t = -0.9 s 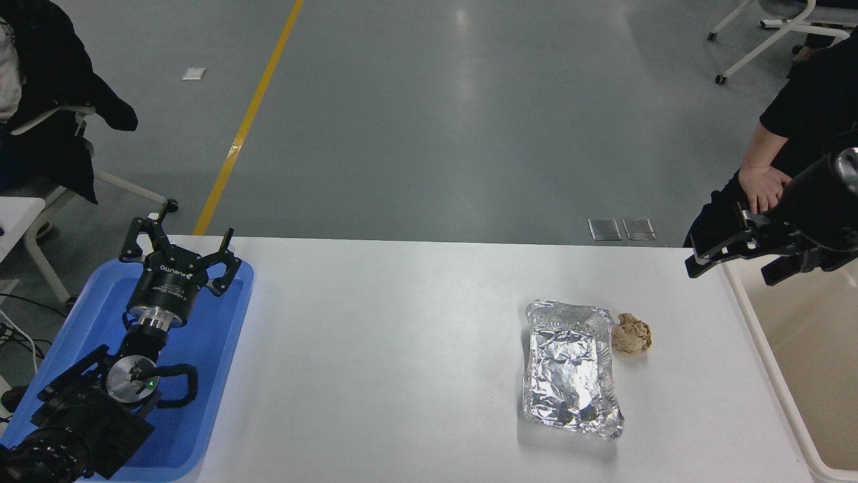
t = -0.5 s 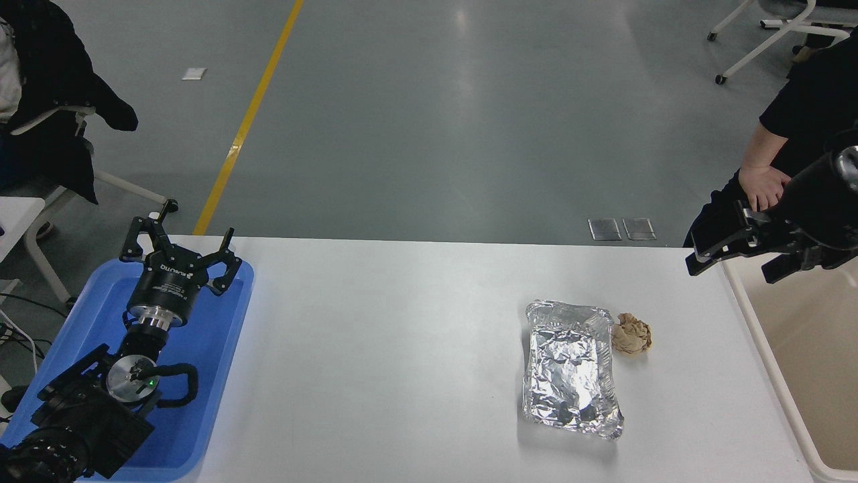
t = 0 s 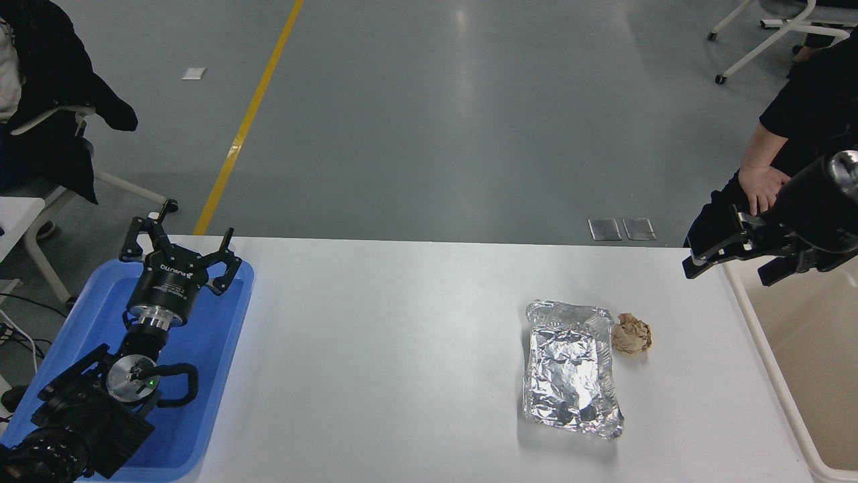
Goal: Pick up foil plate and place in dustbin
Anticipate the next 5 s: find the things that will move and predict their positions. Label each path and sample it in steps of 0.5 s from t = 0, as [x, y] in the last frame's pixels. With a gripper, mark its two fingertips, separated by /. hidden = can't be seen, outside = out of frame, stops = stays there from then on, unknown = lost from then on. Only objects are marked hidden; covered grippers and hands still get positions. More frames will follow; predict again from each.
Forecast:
robot's right gripper: [694, 274]/[766, 280] [697, 271]/[768, 278] [708, 268]/[779, 277] [707, 281]/[776, 291] [674, 280]/[737, 289] [637, 305]/[694, 311] [606, 358]/[657, 366] [606, 369]/[651, 377] [603, 373]/[635, 377] [604, 376]/[617, 377] [611, 377]/[611, 377]

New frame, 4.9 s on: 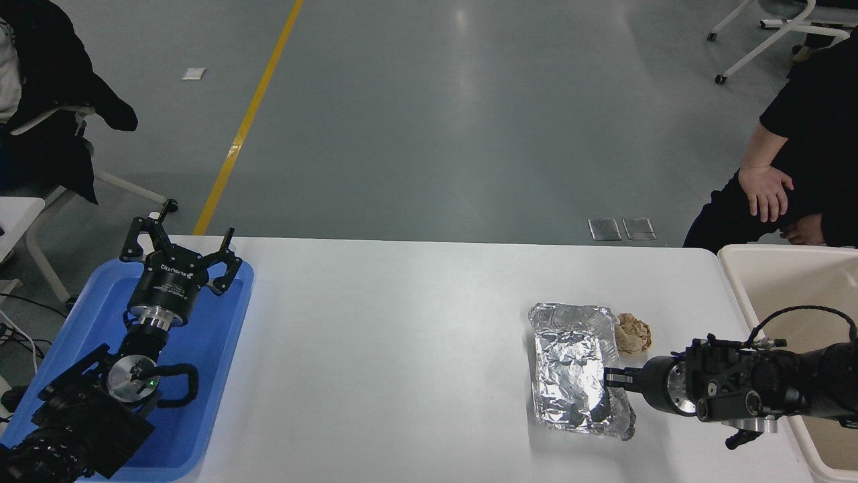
foil plate: [579, 370] [583, 352] [616, 307] [660, 251] [696, 203] [706, 202] [761, 209] [846, 236] [856, 291] [855, 338] hidden
robot's right gripper: [611, 378]/[611, 378] [616, 363]/[616, 363] [652, 319]/[652, 319] [710, 246]/[710, 246] [742, 216]/[742, 216] [743, 216]/[743, 216] [811, 223]/[811, 223] outside outside outside outside

